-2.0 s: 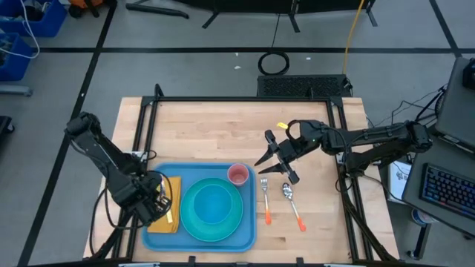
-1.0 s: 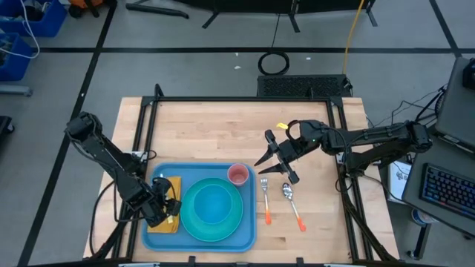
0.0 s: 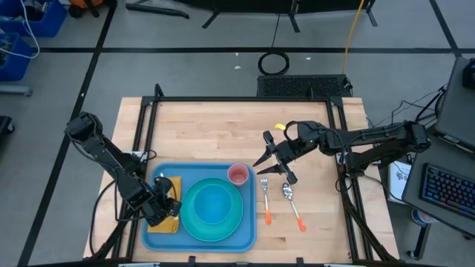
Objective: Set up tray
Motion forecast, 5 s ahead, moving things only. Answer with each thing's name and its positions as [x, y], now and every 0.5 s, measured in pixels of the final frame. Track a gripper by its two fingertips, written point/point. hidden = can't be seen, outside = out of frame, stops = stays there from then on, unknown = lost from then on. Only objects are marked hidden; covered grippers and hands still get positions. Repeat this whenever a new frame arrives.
robot's left gripper: [169, 203]/[174, 206] [167, 206]/[171, 208] [167, 206]/[171, 209] [168, 203]/[173, 205] [171, 194]/[176, 195] [168, 196]/[174, 197] [168, 197]/[172, 198] [171, 197]/[176, 200] [173, 201]/[176, 204] [173, 203]/[176, 207] [179, 201]/[183, 204]

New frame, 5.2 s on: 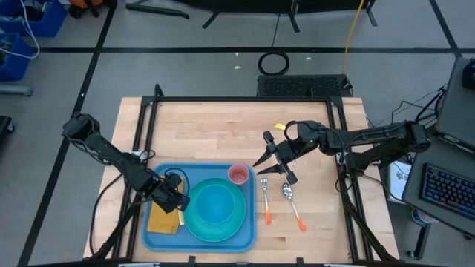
knife with cream handle: [178, 200] [179, 200] [179, 201] [179, 202] [180, 204] [180, 207] [184, 210] [186, 211] [186, 211] [184, 211] [181, 210]
green plate: [215, 210] [215, 210] [215, 210] [215, 210] [215, 210] [215, 210] [219, 211] [220, 211] [221, 211] [222, 212] [222, 215]
robot's left gripper: [178, 200]/[182, 203] [177, 199]/[181, 201] [176, 200]/[180, 202] [177, 200]/[181, 203] [177, 203]/[179, 205] [178, 206]/[180, 208] [184, 206]/[187, 210] [184, 206]/[187, 210] [183, 208]/[187, 212] [182, 209]/[183, 210] [184, 216]/[185, 217]

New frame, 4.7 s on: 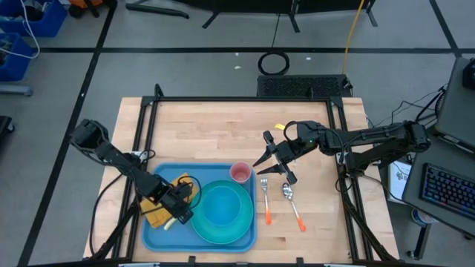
yellow napkin: [168, 201] [169, 204] [169, 206] [170, 206] [172, 207] [174, 206] [174, 206] [174, 206] [175, 205] [179, 202] [179, 202]
green plate: [222, 212] [223, 217] [223, 222] [224, 222] [226, 222] stops
teal bowl: [222, 206] [223, 212] [223, 216] [224, 216] [226, 216] stops
robot's left gripper: [183, 210]/[184, 211] [183, 216]/[184, 217] [178, 208]/[178, 209] [175, 210]/[175, 211] [177, 208]/[179, 210] [178, 209]/[180, 213] [177, 201]/[179, 206] [169, 199]/[172, 203] [171, 197]/[176, 200] [174, 193]/[171, 200] [180, 195]/[176, 201]
robot's right gripper: [256, 173]/[253, 167] [254, 172]/[251, 166] [252, 172]/[249, 166] [252, 172]/[249, 166] [252, 172]/[249, 166] [252, 172]/[249, 166] [252, 172]/[249, 166] [252, 172]/[249, 166] [252, 172]/[249, 166] [252, 172]/[249, 166] [243, 166]/[241, 159]

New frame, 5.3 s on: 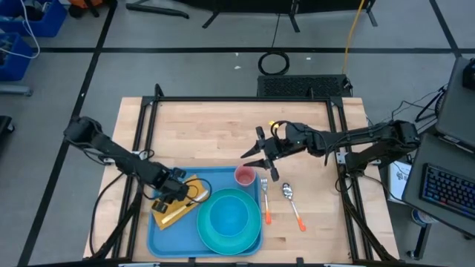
yellow napkin: [179, 202] [181, 204] [183, 208] [186, 212] stops
knife with cream handle: [185, 207] [189, 209] [192, 211] [196, 213] stops
robot's left gripper: [179, 193]/[175, 199] [180, 195]/[179, 202] [180, 198]/[182, 203] [185, 204]/[189, 207] [186, 204]/[190, 208] [194, 200]/[195, 206] [184, 216]/[182, 225] [157, 242]/[151, 250] [146, 242]/[141, 250] [143, 232]/[139, 241] [144, 230]/[140, 238]
robot's right gripper: [242, 165]/[240, 158] [243, 165]/[241, 159] [243, 165]/[241, 159] [243, 165]/[241, 159] [243, 167]/[241, 161] [240, 168]/[239, 162] [221, 175]/[220, 170] [207, 178]/[208, 174] [201, 184]/[202, 180] [201, 187]/[203, 182] [199, 189]/[202, 184]

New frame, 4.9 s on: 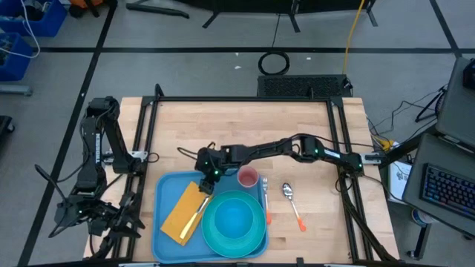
green plate: [234, 224] [234, 224] [233, 226] [233, 228] [233, 228] [233, 228] [239, 231] [245, 228] [246, 223] stops
robot's left gripper: [144, 230]/[140, 239] [145, 230]/[141, 238] [145, 229]/[142, 237] [146, 229]/[142, 237] [146, 228]/[143, 236] [147, 228]/[143, 236] [148, 227]/[144, 235] [150, 225]/[147, 233] [151, 225]/[147, 233] [151, 224]/[147, 233] [158, 221]/[154, 231]
robot's right gripper: [199, 190]/[202, 185] [199, 191]/[201, 186] [198, 193]/[201, 188] [199, 197]/[201, 192] [197, 199]/[199, 195] [203, 199]/[206, 194] [205, 203]/[208, 199] [201, 208]/[204, 205] [196, 200]/[199, 195] [198, 193]/[200, 187] [193, 197]/[192, 190]

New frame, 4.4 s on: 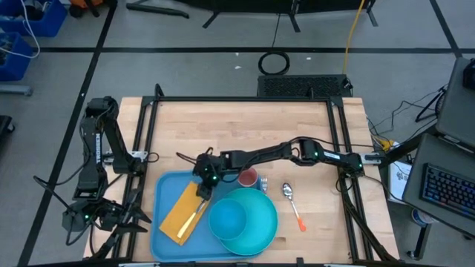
yellow napkin: [186, 214] [186, 214] [186, 214] [186, 214] [186, 214] [186, 214] [186, 212] [185, 213] [183, 215] [176, 217] [172, 216]
knife with cream handle: [194, 214] [194, 214] [194, 214] [194, 214] [194, 214] [194, 214] [195, 213] [194, 214] [192, 216] [186, 216] [179, 214]
robot's left gripper: [151, 224]/[147, 233] [156, 223]/[152, 233] [176, 202]/[175, 211] [194, 184]/[194, 185] [194, 187]/[194, 187] [194, 190]/[194, 190] [192, 187]/[192, 187] [187, 187]/[187, 187] [181, 191]/[181, 191] [168, 194]/[168, 194] [160, 194]/[160, 195]
robot's right gripper: [196, 195]/[199, 190] [193, 196]/[193, 189] [203, 198]/[202, 190] [224, 194]/[222, 186] [236, 194]/[233, 185] stops

